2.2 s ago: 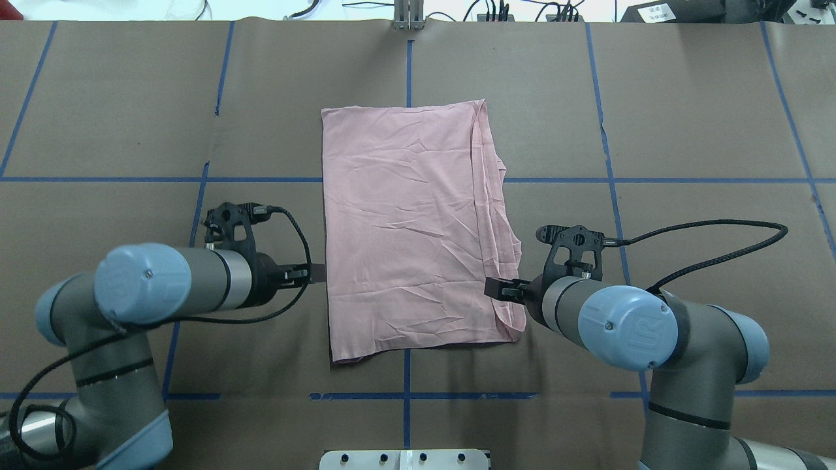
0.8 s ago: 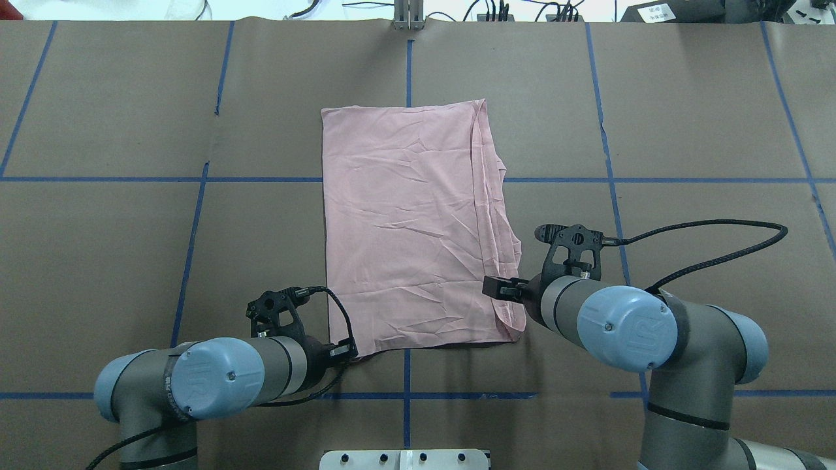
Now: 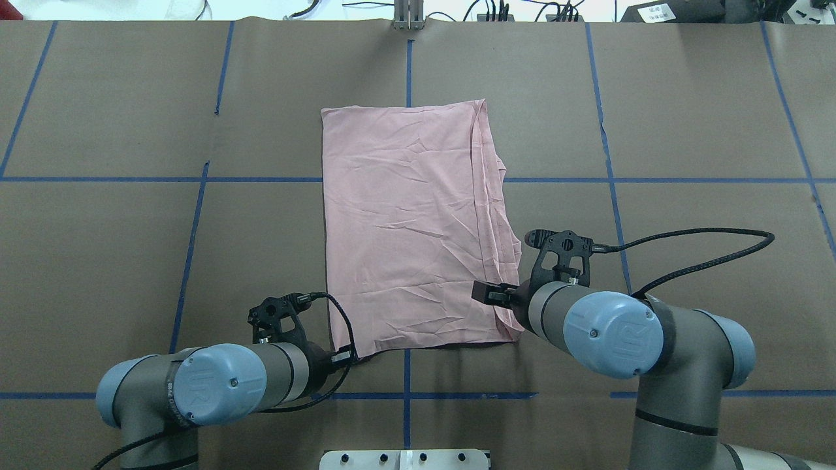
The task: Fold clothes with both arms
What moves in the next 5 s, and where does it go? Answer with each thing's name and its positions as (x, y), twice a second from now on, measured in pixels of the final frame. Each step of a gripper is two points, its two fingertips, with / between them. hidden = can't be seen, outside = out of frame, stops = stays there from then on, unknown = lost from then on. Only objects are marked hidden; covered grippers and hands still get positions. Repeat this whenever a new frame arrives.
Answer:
pink garment: (417, 228) (417, 228) (417, 228) (417, 228) (417, 228) (417, 228) (417, 230) (419, 232) (419, 239) (419, 257) (419, 287)
robot's left gripper: (343, 360)/(343, 360) (344, 360)/(344, 360) (345, 360)/(345, 360) (347, 360)/(348, 359) (348, 359)/(349, 359) (348, 359)/(349, 359) (348, 358)/(349, 358) (348, 357)/(349, 357) (348, 356)/(349, 356) (330, 367)/(331, 367) (314, 387)/(315, 387)
robot's right gripper: (483, 289)/(533, 297) (471, 305)/(515, 312) (475, 311)/(513, 317) (478, 312)/(510, 317) (478, 312)/(507, 317) (479, 313)/(508, 318) (480, 316)/(506, 320) (488, 323)/(492, 324) (486, 322)/(489, 323) (487, 338)/(491, 339) (499, 369)/(503, 370)

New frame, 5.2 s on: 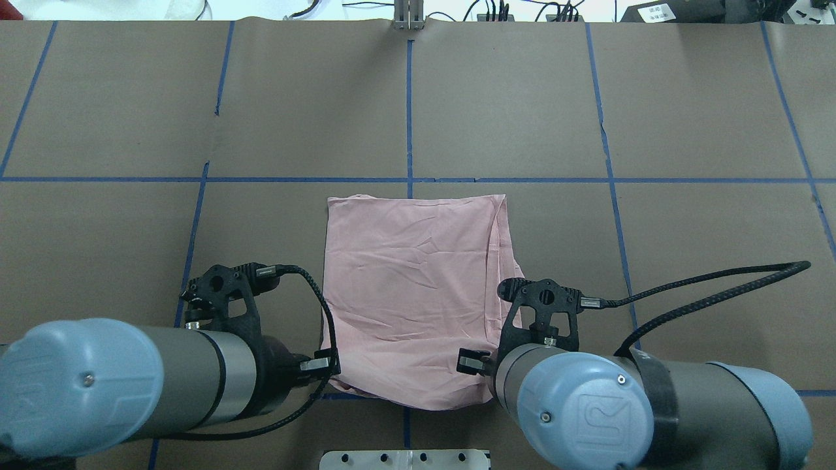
pink garment: (419, 299) (418, 279) (419, 270) (420, 263) (422, 255) stops
robot's left gripper: (322, 369)/(323, 369) (333, 291)/(334, 291) (337, 226)/(338, 226) (335, 218)/(335, 218) (314, 203)/(343, 204) (256, 182)/(307, 190) (119, 117)/(173, 145) outside outside outside outside
robot's right gripper: (495, 360)/(499, 361) (484, 303)/(488, 304) (478, 252)/(482, 253) (469, 220)/(473, 221) (445, 217)/(473, 223) (450, 197)/(502, 204) (568, 172)/(626, 168) (788, 163)/outside outside outside outside

